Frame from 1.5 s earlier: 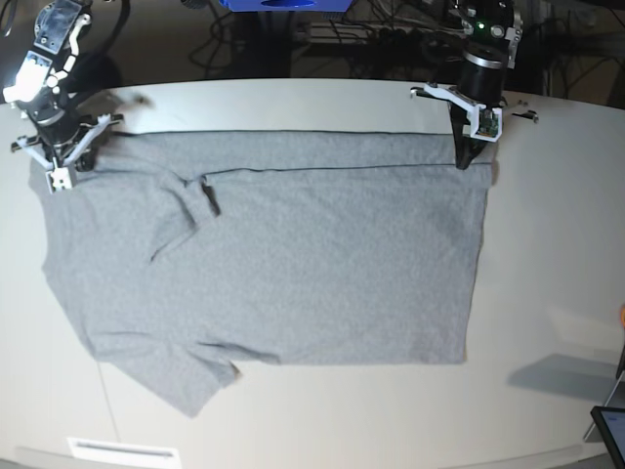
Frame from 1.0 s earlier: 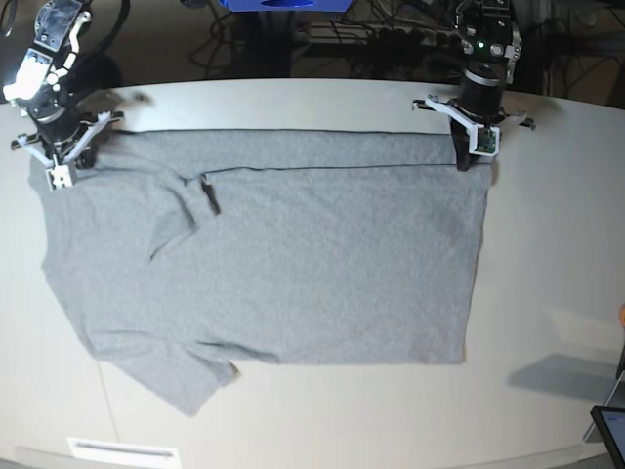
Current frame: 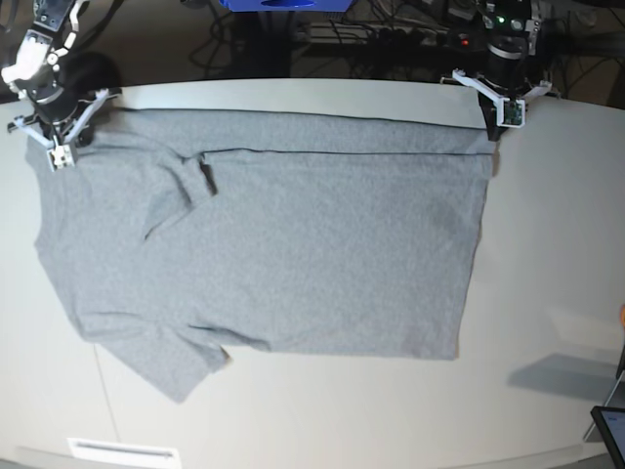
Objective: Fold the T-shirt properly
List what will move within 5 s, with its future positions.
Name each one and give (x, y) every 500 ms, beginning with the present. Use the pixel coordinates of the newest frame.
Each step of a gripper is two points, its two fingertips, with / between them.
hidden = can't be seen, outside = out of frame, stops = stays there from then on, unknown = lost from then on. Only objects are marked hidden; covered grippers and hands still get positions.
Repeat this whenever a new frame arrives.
robot's left gripper: (490, 131)/(489, 131) (489, 155)/(488, 155) (477, 149)/(477, 149) (477, 132)/(476, 132) (478, 137)/(478, 137) (479, 145)/(479, 145) (523, 186)/(523, 186) (557, 252)/(556, 252) (533, 274)/(533, 274) stops
robot's right gripper: (80, 139)/(79, 140) (81, 139)/(80, 140) (81, 140)/(80, 140) (81, 140)/(80, 140) (81, 139)/(80, 140) (70, 147)/(69, 147) (41, 210)/(40, 210) (17, 279)/(16, 279) (11, 294)/(10, 294) (62, 332)/(26, 337) (70, 345)/(37, 338)

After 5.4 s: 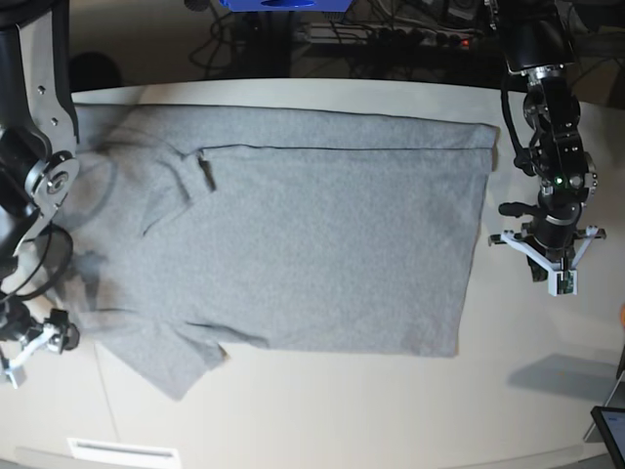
robot's left gripper: (532, 271)/(531, 271) (531, 271)/(531, 271) (531, 268)/(530, 268) (530, 268)/(530, 268) (530, 268)/(530, 268) (530, 268)/(530, 268) (530, 268)/(530, 268) (530, 268)/(530, 268) (546, 281)/(521, 286) (502, 311)/(478, 319) (463, 328)/(439, 335)
robot's right gripper: (73, 342)/(42, 333) (71, 329)/(43, 319) (70, 321)/(42, 310) (90, 309)/(62, 298) (72, 318)/(42, 313) (77, 305)/(47, 301) (81, 300)/(52, 295) (95, 306)/(72, 302) (85, 300)/(84, 300) stops

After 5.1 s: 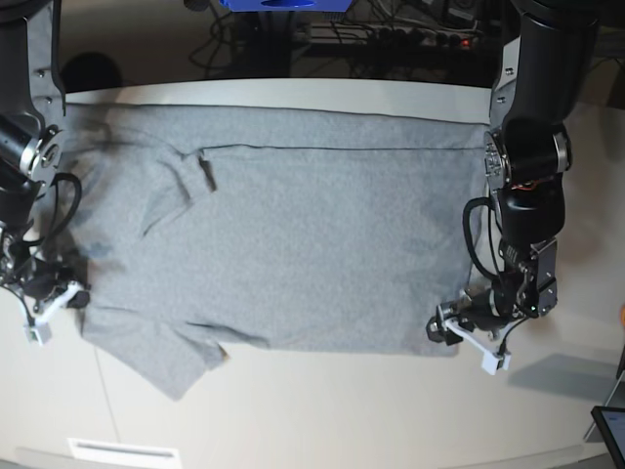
robot's left gripper: (452, 326)/(428, 332) (483, 319)/(462, 330) (467, 325)/(445, 337) (447, 327)/(423, 337) (432, 326)/(430, 326) (450, 327)/(449, 327) (449, 313)/(447, 314) (455, 326)/(454, 326) (455, 332)/(453, 332) (448, 317)/(447, 317) (451, 311)/(449, 310)
robot's right gripper: (84, 298)/(83, 298) (85, 297)/(83, 297) (85, 297)/(83, 296) (84, 297)/(83, 297) (84, 297)/(83, 297) (86, 304)/(85, 304) (80, 301)/(79, 301) (80, 303)/(79, 302) (74, 323)/(73, 323) (75, 313)/(73, 313) (67, 298)/(65, 298)

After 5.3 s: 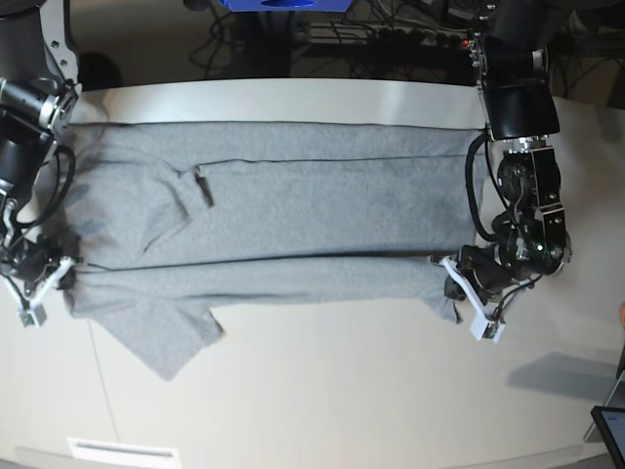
grey T-shirt: (252, 221) (249, 218) (247, 214) (246, 211) (243, 212) (228, 210) stops
robot's left gripper: (447, 284)/(445, 284) (442, 254)/(440, 254) (445, 248)/(443, 247) (447, 234)/(446, 233) (469, 248)/(442, 239) (500, 261)/(472, 251) (536, 245)/(505, 239) (539, 232)/(509, 227) stops
robot's right gripper: (68, 284)/(67, 284) (70, 276)/(69, 276) (70, 274)/(69, 274) (70, 273)/(69, 273) (83, 274)/(59, 274) (32, 283)/(2, 285) (115, 335)/(84, 345) (160, 356)/(124, 363) (144, 342)/(106, 347) (144, 332)/(106, 336) (126, 330)/(120, 330)

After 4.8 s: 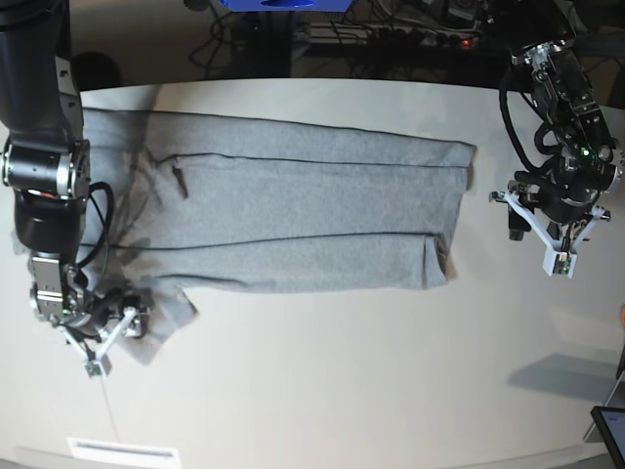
grey T-shirt: (228, 210) (228, 211) (228, 210) (229, 207) (231, 203) (233, 199) stops
robot's left gripper: (539, 232)/(509, 227) (539, 232)/(509, 227) (538, 236)/(508, 230) (534, 239)/(504, 235) (535, 243)/(506, 239) (529, 244)/(500, 239) (486, 243)/(457, 232) (484, 238)/(455, 227) (478, 247)/(448, 237) (451, 296)/(421, 289) (448, 298)/(422, 298)
robot's right gripper: (141, 329)/(109, 331) (124, 330)/(122, 331) (112, 322)/(110, 323) (94, 311)/(92, 311) (85, 263)/(83, 264) (91, 234)/(89, 234) (83, 206)/(81, 207) (88, 195)/(85, 195) (71, 210)/(51, 208) (86, 213)/(66, 214) (86, 202)/(67, 204)

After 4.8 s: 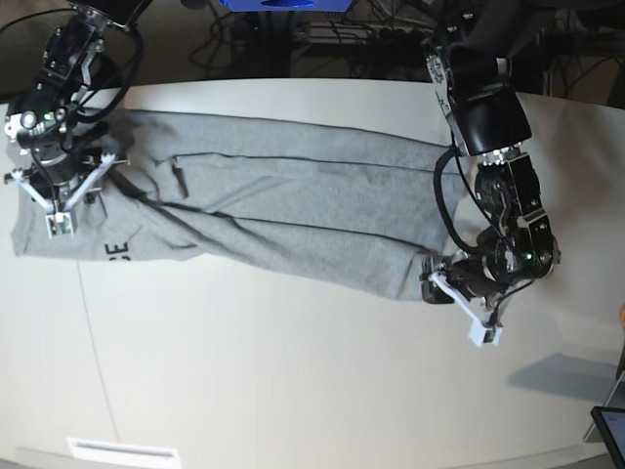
grey T-shirt: (234, 196) (234, 196) (234, 196) (234, 196) (235, 195) (237, 192) (244, 192) (247, 189) stops
robot's left gripper: (449, 291)/(422, 290) (440, 303)/(415, 305) (430, 302)/(406, 307) (414, 301)/(394, 303) (411, 287)/(409, 287) (428, 266)/(427, 266) (448, 250)/(446, 250) (438, 221)/(436, 220) (459, 204)/(457, 203) (461, 224)/(441, 209) (479, 229)/(457, 217)
robot's right gripper: (87, 200)/(68, 202) (87, 194)/(68, 196) (88, 190)/(69, 192) (88, 192)/(68, 194) (88, 192)/(69, 193) (88, 191)/(69, 193) (88, 191)/(69, 193) (89, 191)/(69, 193) (89, 195)/(70, 196) (88, 201)/(68, 202) (68, 228)/(48, 230)

